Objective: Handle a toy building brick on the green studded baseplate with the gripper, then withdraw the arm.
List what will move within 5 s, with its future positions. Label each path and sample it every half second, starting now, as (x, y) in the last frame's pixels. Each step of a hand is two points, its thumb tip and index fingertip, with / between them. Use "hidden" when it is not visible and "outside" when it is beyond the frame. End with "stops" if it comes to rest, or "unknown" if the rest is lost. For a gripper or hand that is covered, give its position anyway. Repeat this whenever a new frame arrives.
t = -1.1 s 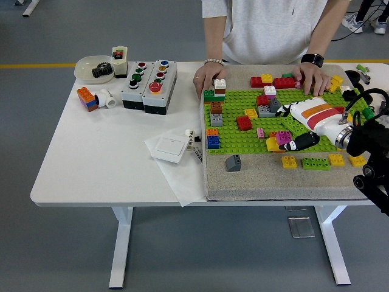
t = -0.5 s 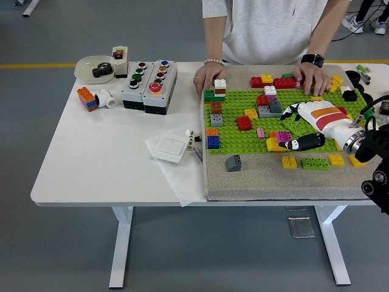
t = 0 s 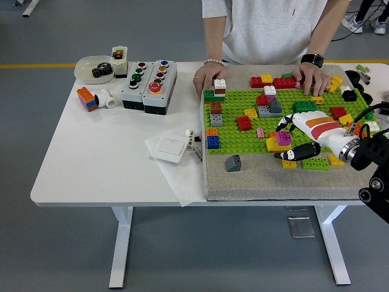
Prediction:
white and black robot hand: (275, 156)/(277, 130) (275, 159)/(278, 136) (275, 160)/(278, 137) (273, 161)/(275, 138) (272, 161)/(274, 138) (273, 160)/(275, 138) (273, 160)/(276, 138) (273, 157)/(276, 136) (277, 140)/(282, 118) (299, 96)/(301, 73) (355, 72)/(332, 43)
human hand with bead bracelet on the left: (219, 80)/(205, 93) (219, 80)/(205, 93) (219, 80)/(205, 93) (219, 80)/(205, 93) (219, 80)/(205, 93) (219, 80)/(205, 93) (207, 67)/(203, 80) outside outside outside outside
human hand with black watch on the right: (298, 80)/(306, 94) (298, 80)/(306, 94) (298, 80)/(306, 94) (298, 80)/(306, 94) (298, 80)/(306, 94) (298, 80)/(306, 94) (298, 80)/(306, 94) (297, 72)/(309, 81) (225, 34)/(232, 37) (109, 54)/(115, 57) outside

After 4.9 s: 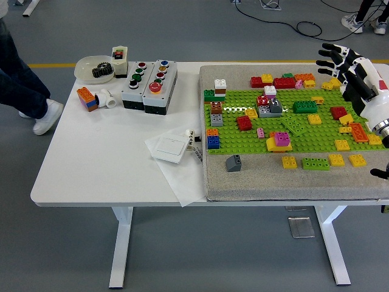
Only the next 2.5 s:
white and black robot hand: (346, 74)/(323, 46) (388, 62)/(369, 33) (388, 84)/(372, 55) (388, 95)/(376, 68) (388, 100)/(382, 73) (388, 99)/(384, 71)

